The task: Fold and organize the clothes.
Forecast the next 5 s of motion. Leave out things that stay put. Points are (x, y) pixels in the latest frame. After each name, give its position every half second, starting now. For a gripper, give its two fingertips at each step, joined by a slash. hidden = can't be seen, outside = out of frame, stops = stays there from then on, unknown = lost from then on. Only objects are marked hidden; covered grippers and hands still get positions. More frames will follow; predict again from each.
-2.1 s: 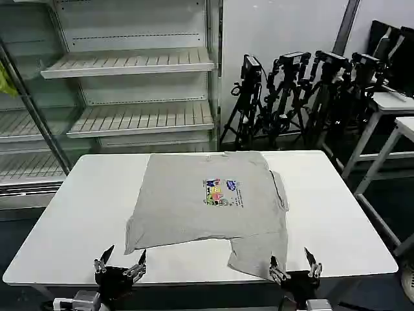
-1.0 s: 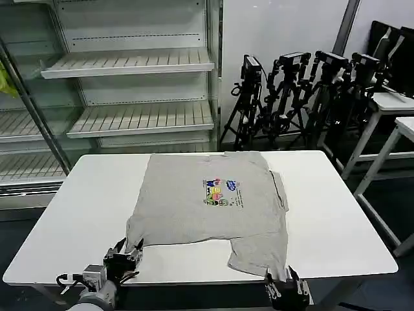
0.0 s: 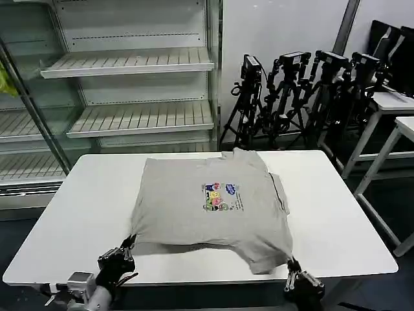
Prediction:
gray printed shirt: (213, 207) (215, 200) (215, 196) (215, 193) (215, 191) (215, 191) (215, 191) (216, 192) (218, 195) (221, 205) (223, 218)
robot's left gripper: (133, 234)/(134, 234) (136, 222)/(137, 222) (141, 207)/(141, 207) (144, 199)/(144, 199) (136, 193)/(158, 196) (134, 196)/(156, 198) (135, 211)/(157, 212) (150, 221)/(150, 221) (150, 226)/(150, 226) (144, 235)/(144, 235) (125, 245)/(150, 244)
robot's right gripper: (293, 239)/(293, 239) (295, 216)/(295, 216) (277, 197)/(277, 197) (263, 182)/(263, 182) (245, 178)/(265, 174) (252, 187)/(273, 183) (270, 208)/(292, 207) (280, 216)/(280, 216) (282, 225)/(282, 225) (288, 241)/(288, 241) (283, 245)/(310, 243)

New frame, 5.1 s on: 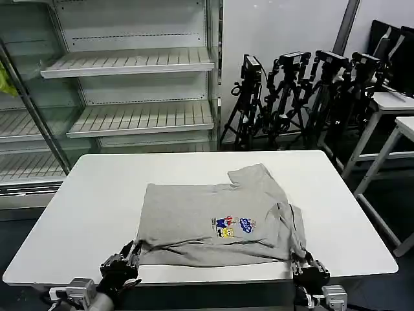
gray printed shirt: (224, 221) (224, 221) (224, 221) (224, 221) (223, 220) (222, 219) (222, 218) (222, 217) (223, 219) (225, 231) (225, 233)
robot's left gripper: (123, 242)/(150, 242) (124, 221)/(150, 221) (134, 196)/(155, 195) (143, 184)/(162, 184) (155, 187)/(155, 187) (156, 190)/(156, 190) (159, 188)/(159, 188) (155, 181)/(155, 181) (150, 193)/(150, 193) (154, 220)/(155, 220) (140, 221)/(163, 225)
robot's right gripper: (285, 241)/(312, 239) (284, 205)/(310, 203) (267, 171)/(288, 168) (265, 163)/(284, 161) (268, 171)/(268, 171) (265, 174)/(265, 174) (264, 161)/(264, 161) (272, 151)/(272, 151) (294, 169)/(294, 169) (298, 204)/(305, 204) (298, 215)/(324, 216)

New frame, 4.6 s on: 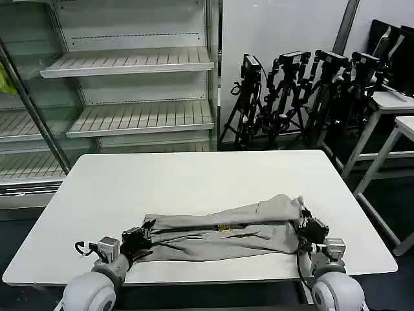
gray printed shirt: (225, 233) (225, 233) (225, 233) (226, 233) (226, 233) (219, 233) (186, 234) (173, 235) (171, 235) (171, 235) (166, 235)
robot's left gripper: (143, 220)/(165, 225) (137, 221)/(161, 224) (144, 233)/(157, 231) (157, 237)/(157, 237) (158, 235)/(158, 235) (145, 229)/(145, 229) (104, 220)/(104, 220) (76, 234)/(98, 223) (79, 227)/(100, 215) (99, 219)/(100, 219) (103, 223)/(103, 223)
robot's right gripper: (290, 209)/(314, 209) (301, 216)/(327, 217) (306, 225)/(334, 226) (309, 229)/(339, 231) (311, 231)/(341, 234) (313, 230)/(343, 234) (311, 230)/(342, 234) (313, 232)/(344, 236) (312, 234)/(343, 237) (314, 237)/(346, 240) (315, 237)/(346, 241)

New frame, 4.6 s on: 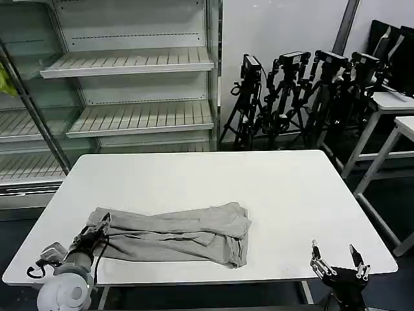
gray printed shirt: (171, 235) (165, 235) (159, 235) (139, 234) (143, 233) (158, 233) (165, 234) (168, 234) (168, 234) (168, 234) (172, 234)
robot's left gripper: (101, 220)/(101, 220) (103, 223)/(103, 223) (96, 219)/(96, 218) (56, 208)/(56, 207) (91, 195)/(91, 195) (152, 200)/(152, 199) (173, 218)/(181, 203) (162, 209)/(170, 194) (119, 220)/(134, 209) (127, 232)/(139, 222) (144, 230)/(144, 230)
robot's right gripper: (314, 236)/(346, 240) (315, 237)/(347, 241) (315, 235)/(347, 240) (311, 236)/(342, 240) (311, 241)/(341, 246) (309, 245)/(340, 250) (309, 244)/(339, 248) (307, 242)/(337, 246) (306, 241)/(335, 244) (311, 241)/(341, 244) (314, 240)/(345, 244)

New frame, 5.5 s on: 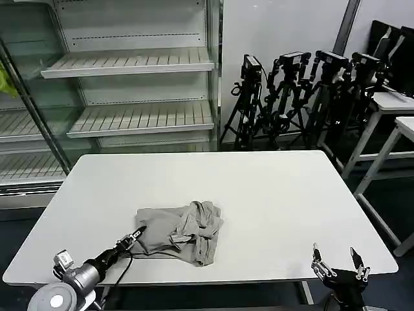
gray printed shirt: (177, 233) (140, 226) (102, 220) (101, 215) (145, 213) (192, 212) (211, 215) stops
robot's left gripper: (144, 232)/(144, 232) (137, 227)/(137, 227) (67, 203)/(67, 203) (89, 189)/(89, 189) (169, 197)/(169, 197) (225, 199)/(229, 197) (247, 197)/(263, 190) (195, 186)/(215, 182) (136, 208)/(162, 207) (132, 220)/(159, 221) (132, 229)/(160, 231)
robot's right gripper: (315, 240)/(347, 243) (315, 237)/(346, 240) (308, 232)/(337, 234) (305, 233)/(334, 236) (308, 237)/(337, 240) (311, 239)/(341, 242) (308, 237)/(338, 240) (303, 232)/(333, 233) (296, 226)/(325, 226) (294, 226)/(323, 226) (288, 228)/(316, 227)

